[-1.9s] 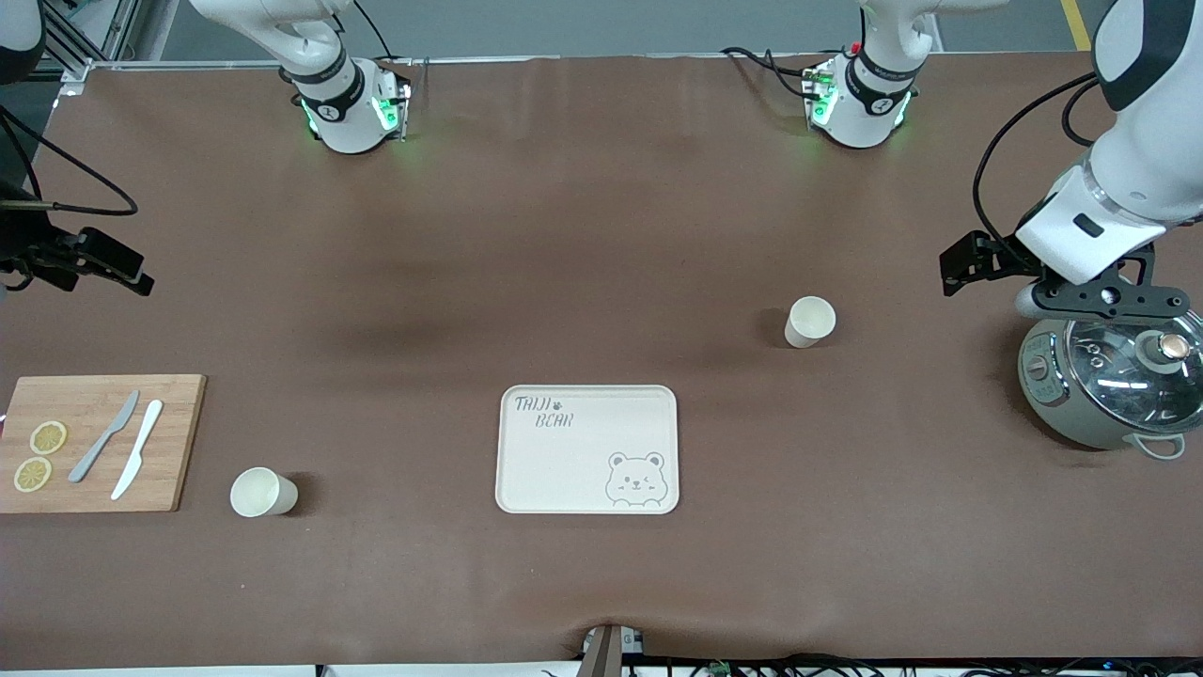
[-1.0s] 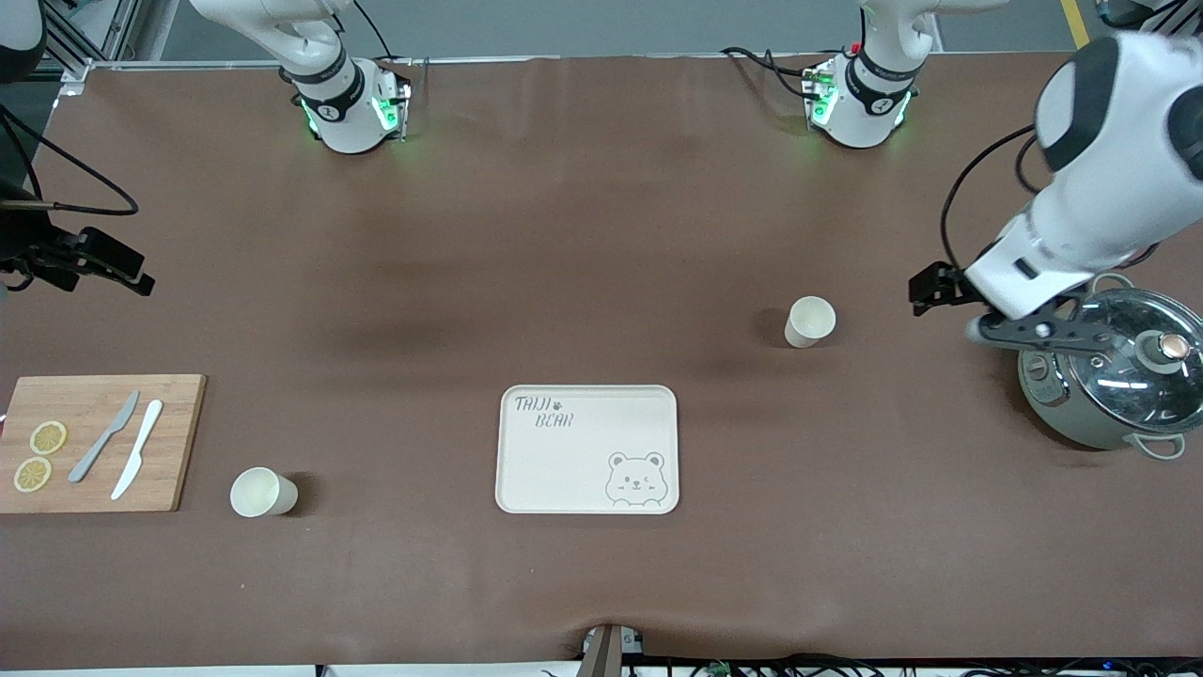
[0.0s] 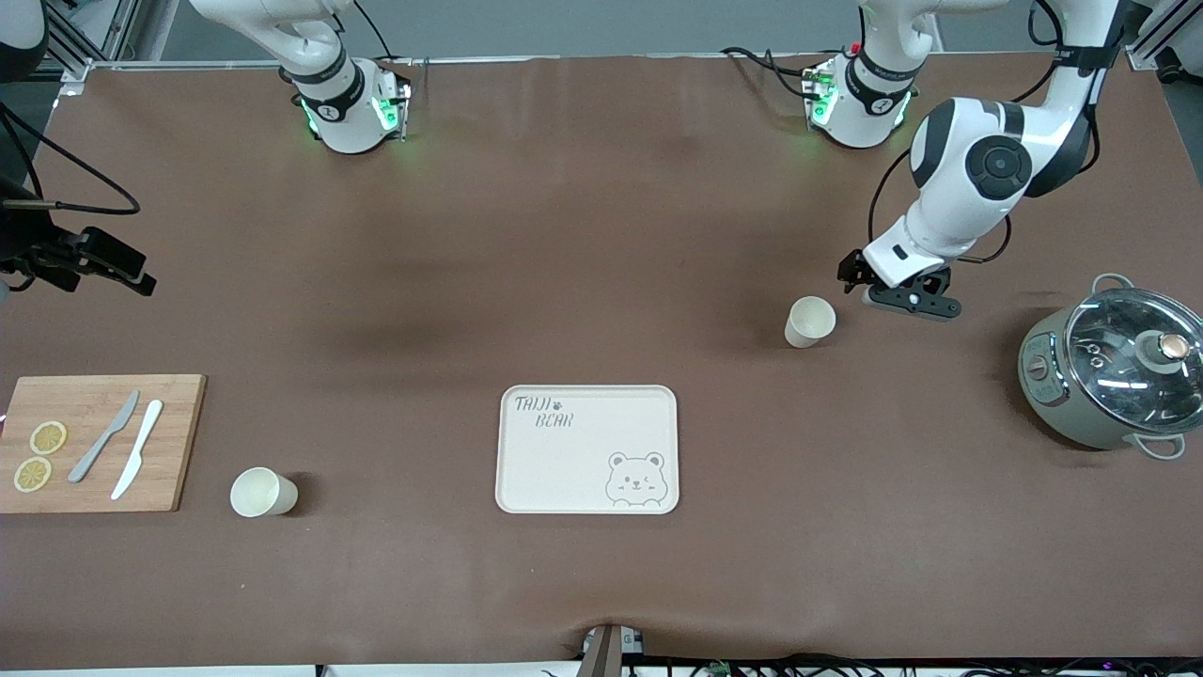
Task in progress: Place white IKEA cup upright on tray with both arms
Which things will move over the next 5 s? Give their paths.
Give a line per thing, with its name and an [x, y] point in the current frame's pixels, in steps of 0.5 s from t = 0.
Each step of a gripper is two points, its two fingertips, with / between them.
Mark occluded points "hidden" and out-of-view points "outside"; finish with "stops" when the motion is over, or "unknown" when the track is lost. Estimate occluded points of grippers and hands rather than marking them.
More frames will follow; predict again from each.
white cup: [810, 322] [810, 322] [810, 322] [810, 322] [810, 322] [810, 322] [810, 322] [810, 322] [809, 326] [786, 346] [679, 381]
robot's left gripper: [848, 290]/[901, 301] [827, 292]/[879, 303] [789, 309]/[840, 319] [787, 321]/[836, 331] [787, 321]/[837, 330] [799, 321]/[848, 331] [802, 323]/[852, 333] [807, 326]/[848, 334] [825, 334]/[831, 335] [805, 352]/[807, 352] [693, 384]/[695, 384]
robot's right gripper: [81, 286]/[151, 290] [81, 286]/[151, 290] [81, 286]/[151, 290] [82, 286]/[151, 289] [83, 285]/[152, 288] [82, 285]/[152, 289] [128, 312]/[196, 313] [214, 386]/[276, 384] [254, 441]/[311, 438] [262, 481]/[318, 473] [261, 488]/[315, 479]

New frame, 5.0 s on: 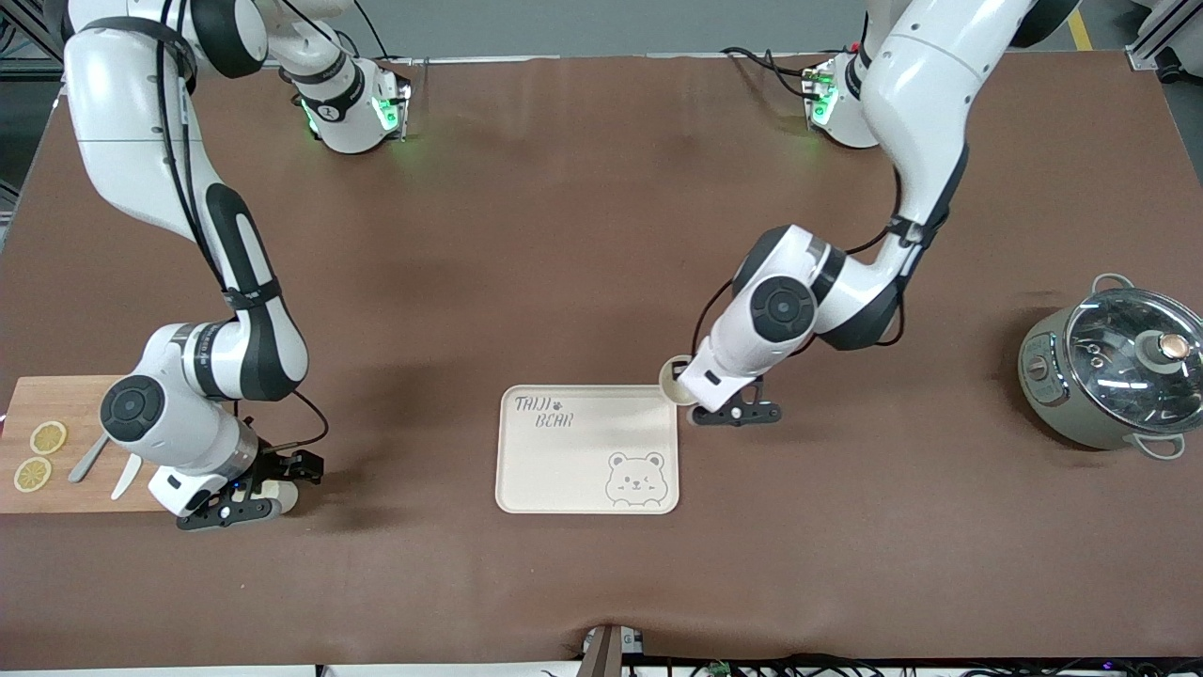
white cup: [680, 380] [660, 394] [639, 408] [618, 421] stops
white cup: [263, 493] [272, 498] [281, 504] [290, 510] [360, 498] [447, 468] hidden hidden hidden [538, 421] [538, 421]
robot's left gripper: [697, 383]/[699, 383] [652, 405]/[654, 404] [637, 419]/[639, 419] [636, 424]/[638, 424] [634, 430]/[650, 429] [648, 433]/[703, 426] [834, 461]/[901, 464] [945, 410]/[1017, 413] [1024, 279]/[1108, 288] [995, 255]/[1076, 267] [987, 263]/[1067, 275]
robot's right gripper: [261, 488]/[315, 479] [274, 491]/[303, 484] [282, 494]/[284, 494] [301, 506]/[303, 505] [371, 496]/[373, 496] [456, 468]/[458, 468] [544, 428]/[545, 429] [554, 425]/[557, 426] [539, 426]/[571, 430] [497, 434]/[551, 444] [381, 465]/[440, 478]

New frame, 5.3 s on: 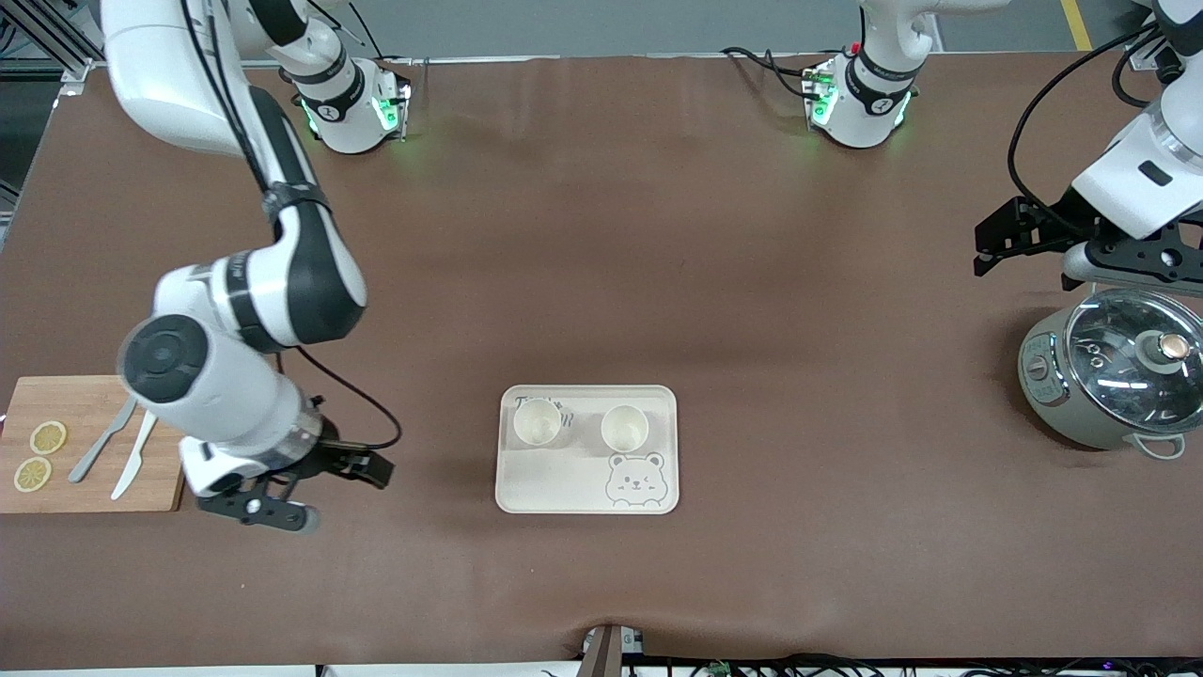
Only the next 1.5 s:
robot's left gripper: [979, 271]/[1060, 284] [974, 289]/[1054, 302] [964, 288]/[1041, 304] [976, 275]/[1056, 291]
robot's right gripper: [320, 468]/[381, 481] [233, 451]/[299, 460] [133, 412]/[205, 419] [85, 350]/[158, 355]

